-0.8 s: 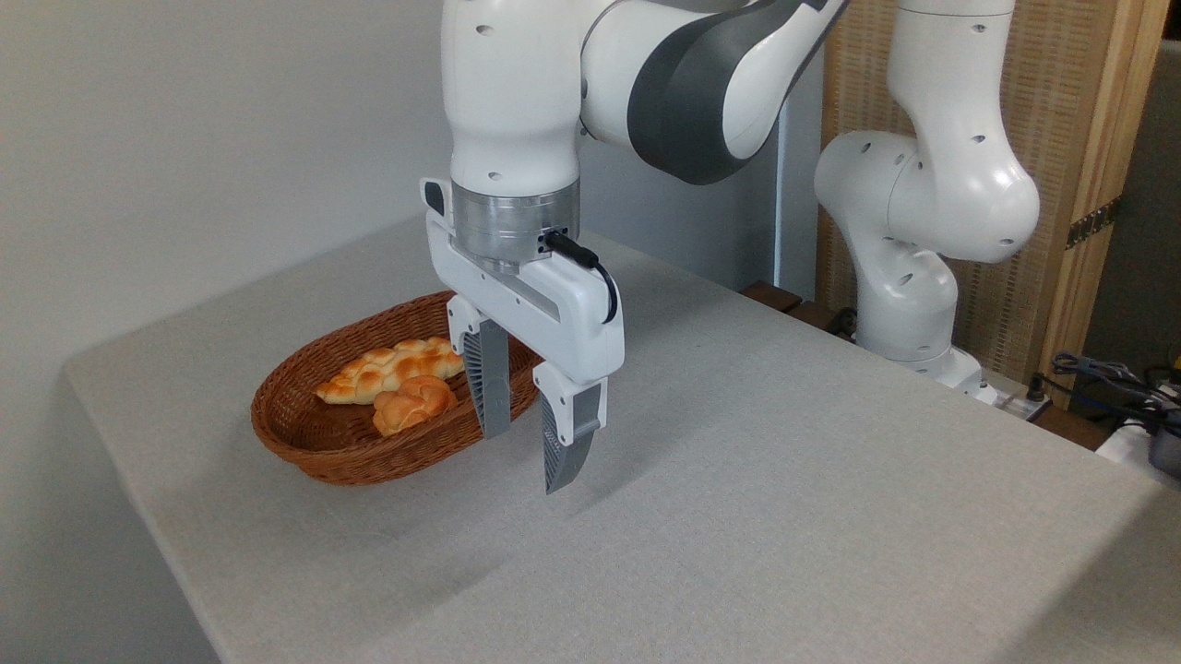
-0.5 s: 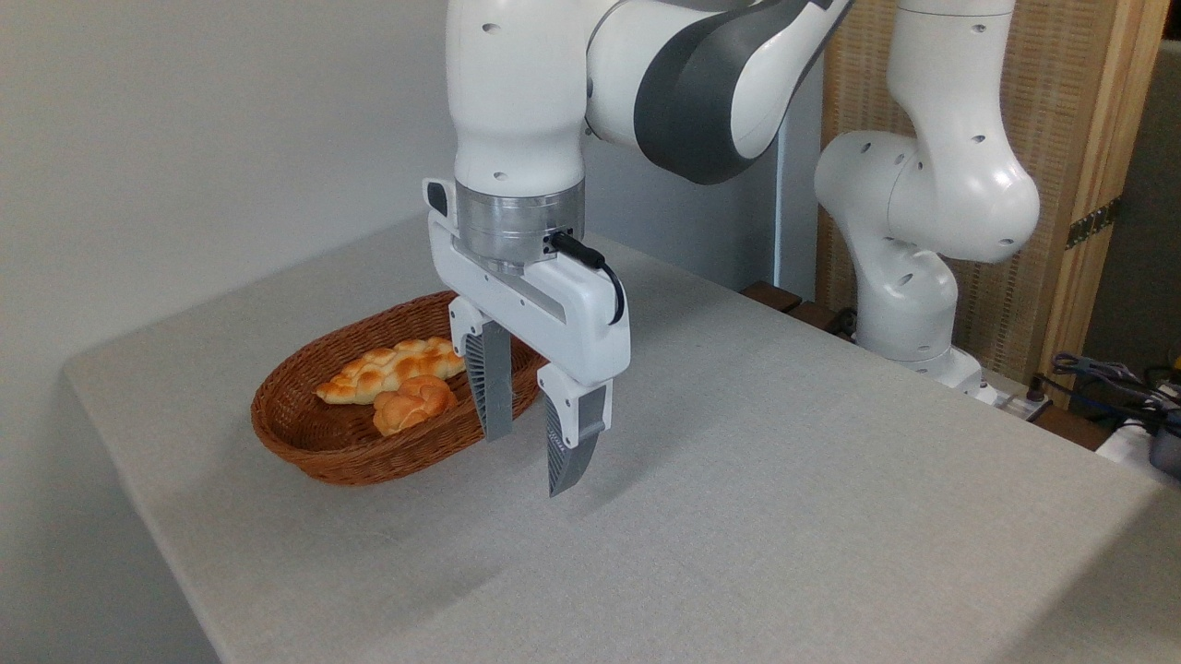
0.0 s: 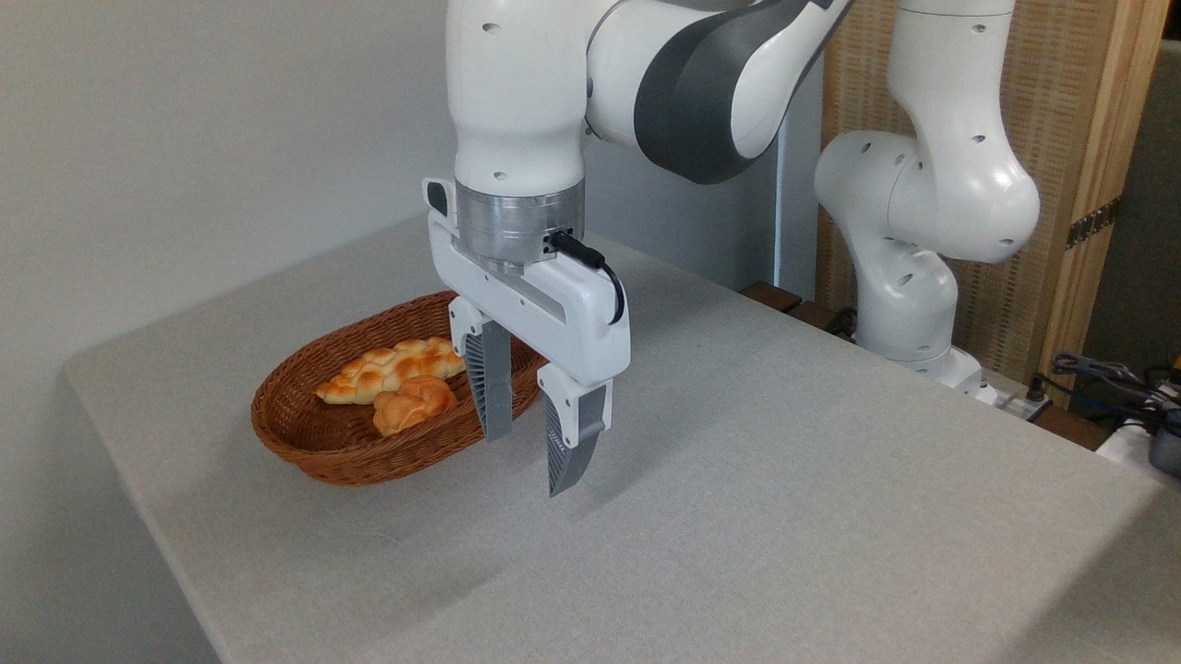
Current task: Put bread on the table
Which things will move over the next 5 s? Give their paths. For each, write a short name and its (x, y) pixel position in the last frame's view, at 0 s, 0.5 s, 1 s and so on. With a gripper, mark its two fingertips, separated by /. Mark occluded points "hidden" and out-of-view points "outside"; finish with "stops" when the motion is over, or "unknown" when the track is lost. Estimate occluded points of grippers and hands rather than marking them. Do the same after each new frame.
robot gripper: (496, 437)/(555, 494) (496, 437)/(555, 494) (496, 437)/(555, 494) (496, 437)/(555, 494) (496, 437)/(555, 494) (450, 382)/(499, 433) (410, 333)/(450, 378) (397, 319)/(432, 361) (401, 341)/(435, 380) (406, 355)/(437, 391) (406, 358)/(434, 391)

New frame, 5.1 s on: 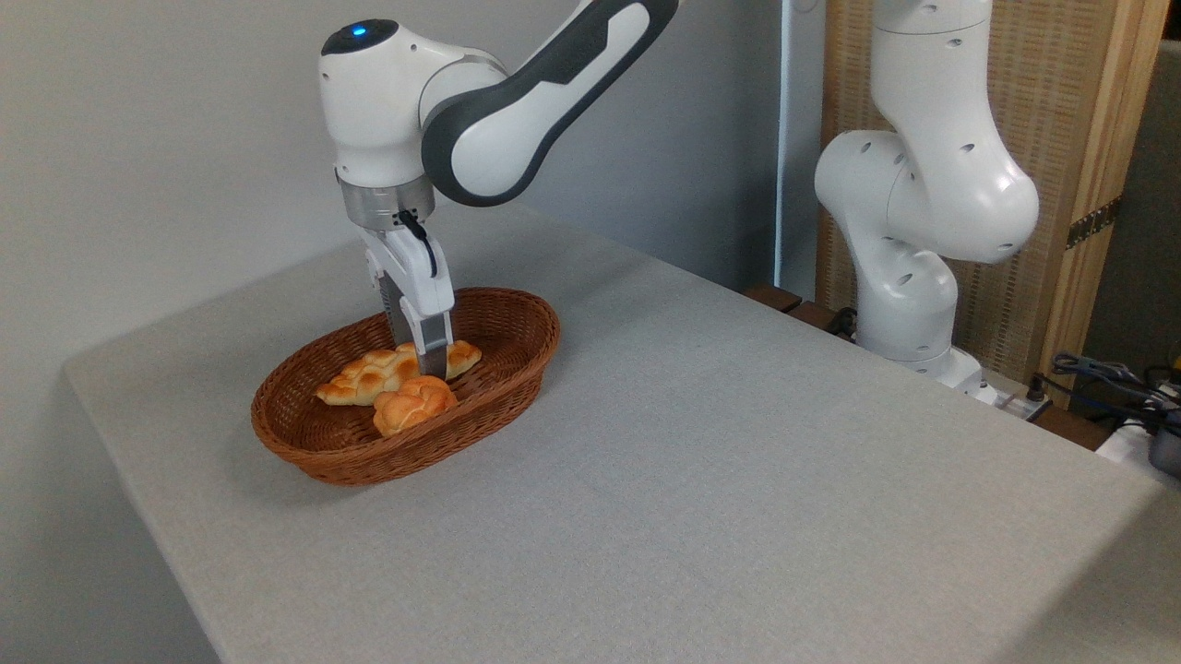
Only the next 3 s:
long braided bread: (397, 373) (397, 373) (384, 367) (421, 402) (458, 438) (488, 469) (514, 498)
robot gripper: (406, 358)/(434, 391) (408, 363)/(430, 387) (389, 347)/(410, 373) (422, 374)/(453, 402) (454, 402)/(496, 431) (465, 414)/(517, 447) (462, 416)/(525, 453)

